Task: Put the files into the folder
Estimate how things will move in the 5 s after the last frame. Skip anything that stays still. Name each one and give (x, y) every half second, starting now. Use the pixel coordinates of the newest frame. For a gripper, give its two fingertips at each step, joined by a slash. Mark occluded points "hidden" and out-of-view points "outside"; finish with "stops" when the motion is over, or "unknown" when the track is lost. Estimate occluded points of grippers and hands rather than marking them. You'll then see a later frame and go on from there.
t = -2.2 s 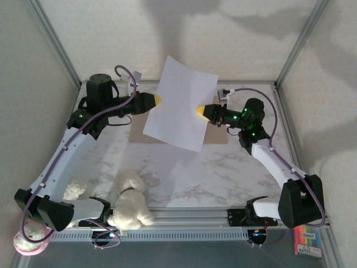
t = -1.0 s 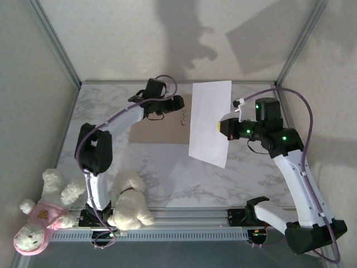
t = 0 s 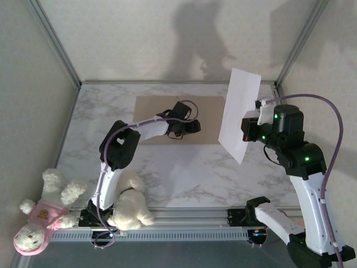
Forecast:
white paper sheet: (240, 114) (239, 114) (223, 111) (208, 108) (198, 105) (188, 103) (186, 106) (185, 109) (183, 110) (181, 112) (178, 114)
brown folder with metal clip: (180, 120) (185, 130) (186, 130) (187, 130) stops
loose stack of white paper: (179, 167) (197, 178) (197, 178) (196, 178) (194, 176) stops
robot's left gripper: (187, 132)/(198, 129) (200, 141)/(211, 139) (190, 141)/(202, 139) (161, 145)/(172, 142) (157, 142)/(168, 138) (151, 135)/(162, 130) (139, 132)/(149, 126) (139, 136)/(150, 129) stops
robot's right gripper: (243, 120)/(243, 120) (242, 120)/(242, 120) (236, 119)/(237, 119) (217, 112)/(217, 112) (207, 106)/(207, 106) (197, 104)/(197, 104) (193, 104)/(193, 104) (193, 107)/(193, 107) (191, 110)/(191, 110) (188, 111)/(188, 111) (187, 114)/(187, 113)

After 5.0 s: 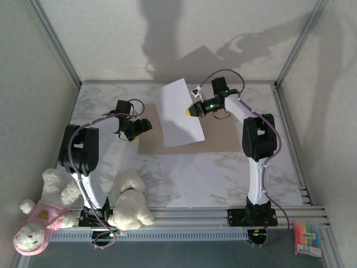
white paper sheet: (178, 114) (177, 116) (174, 116) (172, 116) (169, 116) (168, 118) stops
robot's right gripper: (187, 113)/(187, 113) (185, 116)/(185, 116) (184, 115)/(184, 115) (181, 115)/(181, 115) (179, 115)/(179, 115) (176, 117)/(176, 117) (175, 120)/(175, 120) (173, 114)/(175, 114) (171, 108)/(174, 109) (172, 107)/(175, 107) (174, 107)/(175, 107)

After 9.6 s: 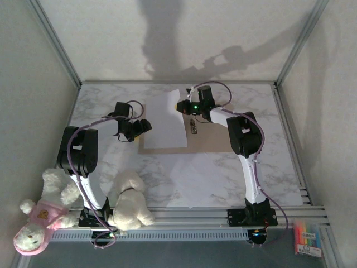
robot's right gripper: (175, 108)/(175, 108) (173, 112)/(173, 112) (172, 113)/(172, 113) (171, 114)/(171, 114) (172, 112)/(172, 112) (175, 110)/(175, 110) (174, 109)/(174, 109) (171, 112)/(171, 112) (170, 112)/(173, 112) (170, 114)/(173, 115) (173, 117)/(174, 117)

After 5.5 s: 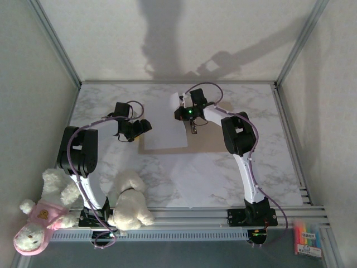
robot's left gripper: (139, 136)/(150, 130) (139, 136)/(150, 130) (139, 136)/(150, 130) (139, 136)/(150, 130) (139, 136)/(150, 130) (139, 136)/(150, 130) (139, 136)/(150, 130) (140, 136)/(150, 130) (139, 136)/(150, 129) (135, 116)/(148, 111) (167, 121)/(181, 123)
robot's right gripper: (174, 117)/(174, 117) (173, 119)/(174, 119) (172, 120)/(172, 120) (172, 121)/(172, 121) (171, 118)/(171, 118) (172, 116)/(172, 116) (169, 120)/(169, 120) (169, 121)/(169, 121) (169, 118)/(175, 119) (192, 104)/(199, 106) (207, 125)/(215, 129)

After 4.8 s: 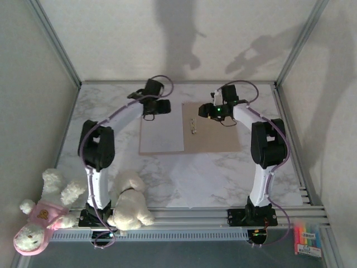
white paper sheet: (162, 127) (162, 127) (161, 126) (162, 126) (162, 128) (162, 129) (162, 129) (160, 129) (155, 128) (152, 128) (152, 128)
brown folder with metal clip: (189, 128) (189, 128) (189, 128) (189, 128) (189, 128) (189, 128) (189, 128) (187, 129) (182, 129) (179, 130) (179, 130)
robot's left gripper: (152, 110)/(167, 108) (167, 124)/(179, 126) (165, 123)/(177, 125) (166, 124)/(179, 126) (168, 125)/(181, 127) (167, 126)/(180, 128) (165, 127)/(178, 127) (164, 123)/(178, 123) (164, 117)/(178, 116) (170, 121)/(185, 120) (184, 129)/(192, 128)
robot's right gripper: (199, 114)/(207, 116) (207, 126)/(216, 129) (208, 126)/(216, 130) (208, 125)/(216, 130) (208, 125)/(216, 130) (208, 125)/(217, 130) (209, 125)/(217, 130) (208, 124)/(216, 130) (200, 126)/(208, 132) (198, 121)/(206, 126) (210, 129)/(217, 134)

